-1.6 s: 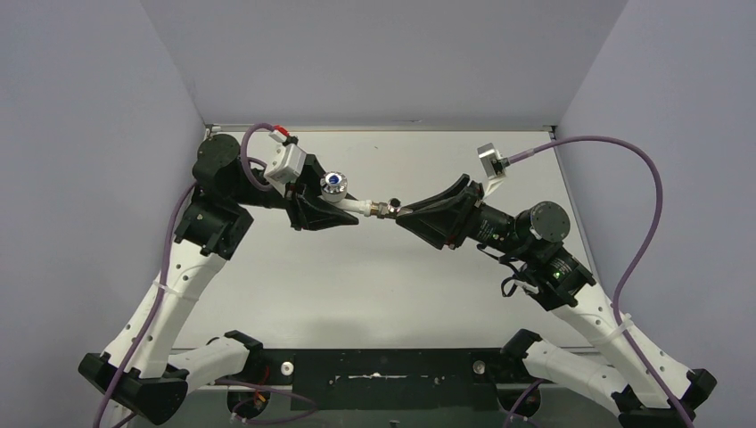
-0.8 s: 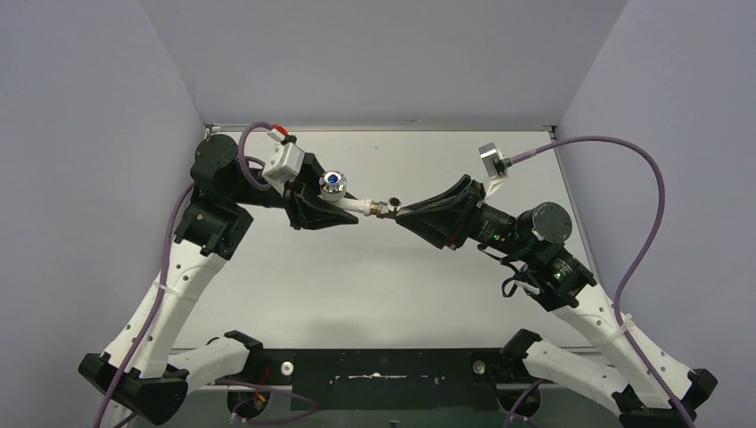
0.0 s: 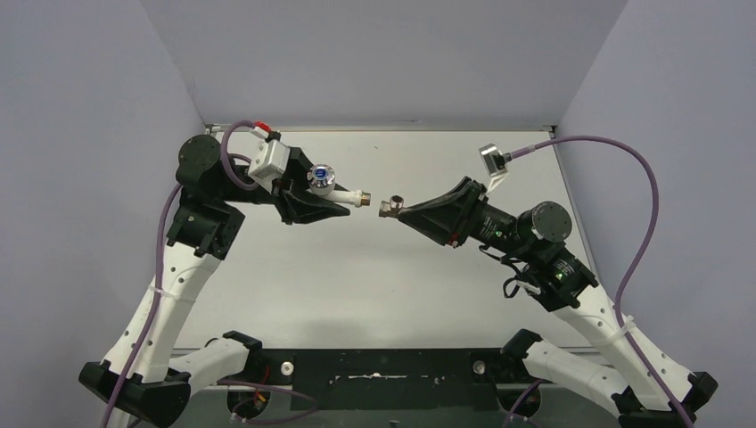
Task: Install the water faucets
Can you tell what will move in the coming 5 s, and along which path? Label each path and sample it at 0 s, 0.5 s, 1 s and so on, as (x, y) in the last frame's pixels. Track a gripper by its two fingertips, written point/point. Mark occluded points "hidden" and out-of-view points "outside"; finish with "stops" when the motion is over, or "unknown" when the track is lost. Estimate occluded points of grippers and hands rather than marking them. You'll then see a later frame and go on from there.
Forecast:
metal tee fitting: (395, 208) (406, 205) (411, 204) (409, 205) (408, 207) (406, 208) (404, 209) (402, 210) (400, 212) stops
robot's left gripper: (352, 199)/(351, 207) (353, 197)/(352, 204) (360, 210)/(358, 216) (360, 215)/(358, 221) stops
robot's right gripper: (401, 213)/(402, 210) (427, 203)/(430, 195) (414, 214)/(417, 205) (405, 220)/(408, 211) (401, 218)/(403, 209) stops

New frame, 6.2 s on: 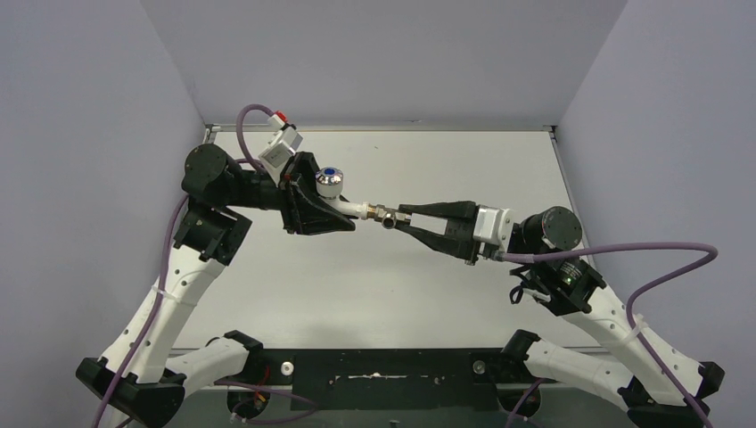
robot's right gripper: (394, 219)/(396, 210) (392, 219)/(394, 211) (391, 217)/(392, 210) (391, 214)/(392, 210) (393, 210)/(394, 208) (399, 212)/(400, 206) (403, 210)/(405, 203) (414, 221)/(423, 195) (396, 219)/(408, 183) (387, 223)/(394, 191) (384, 216)/(389, 195)

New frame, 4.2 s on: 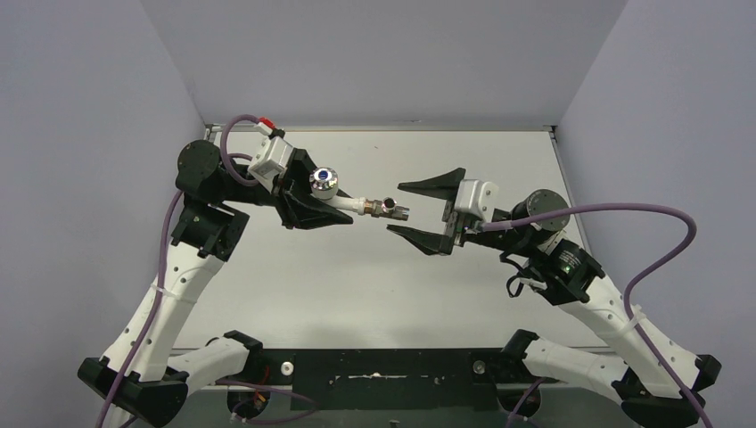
white faucet with chrome knob: (332, 195) (332, 195) (331, 194) (330, 194) (330, 194) (328, 189) (329, 172) (338, 174) (347, 181) stops
metal tee fitting: (390, 208) (389, 208) (389, 207) (388, 205) (388, 204) (399, 186) (419, 187) (418, 194) (412, 203) stops
robot's left gripper: (356, 207)/(354, 216) (356, 207)/(354, 216) (356, 207)/(353, 215) (355, 206)/(353, 215) (353, 206)/(351, 214) (350, 204)/(348, 212) (352, 188)/(351, 196) (361, 187)/(361, 192) (367, 202)/(366, 208) (368, 208)/(366, 213) (368, 210)/(366, 215)
robot's right gripper: (388, 222)/(397, 188) (386, 222)/(392, 193) (382, 214)/(385, 199) (382, 211)/(384, 203) (381, 211)/(383, 205) (389, 194)/(390, 192) (413, 193)/(416, 185) (403, 199)/(405, 190) (406, 203)/(409, 195) (403, 202)/(406, 193) (401, 207)/(403, 198)

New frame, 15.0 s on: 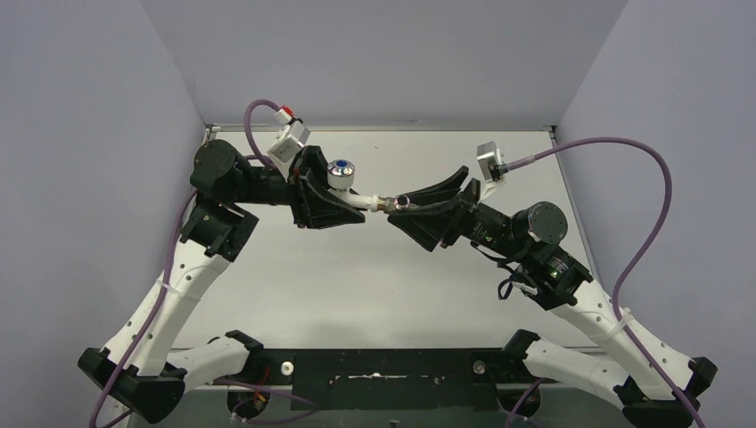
white faucet with chrome knob: (348, 189) (349, 192) (350, 195) (350, 193) (351, 191) (352, 191) (352, 189) (354, 186) (356, 183) (356, 178) (357, 175)
robot's left gripper: (368, 208)/(366, 215) (369, 213)/(367, 221) (368, 215)/(366, 222) (369, 214)/(367, 221) (369, 212)/(368, 219) (370, 210)/(369, 217) (371, 208)/(369, 214) (372, 203)/(370, 210) (372, 206)/(371, 211) (374, 200)/(373, 205) (369, 194)/(368, 198)
robot's right gripper: (391, 211)/(396, 198) (394, 218)/(402, 194) (395, 223)/(402, 196) (396, 219)/(402, 198) (397, 214)/(400, 205) (397, 212)/(400, 203) (392, 214)/(395, 206) (395, 207)/(398, 200) (395, 209)/(398, 202) (401, 199)/(403, 194) (402, 192)/(405, 187)

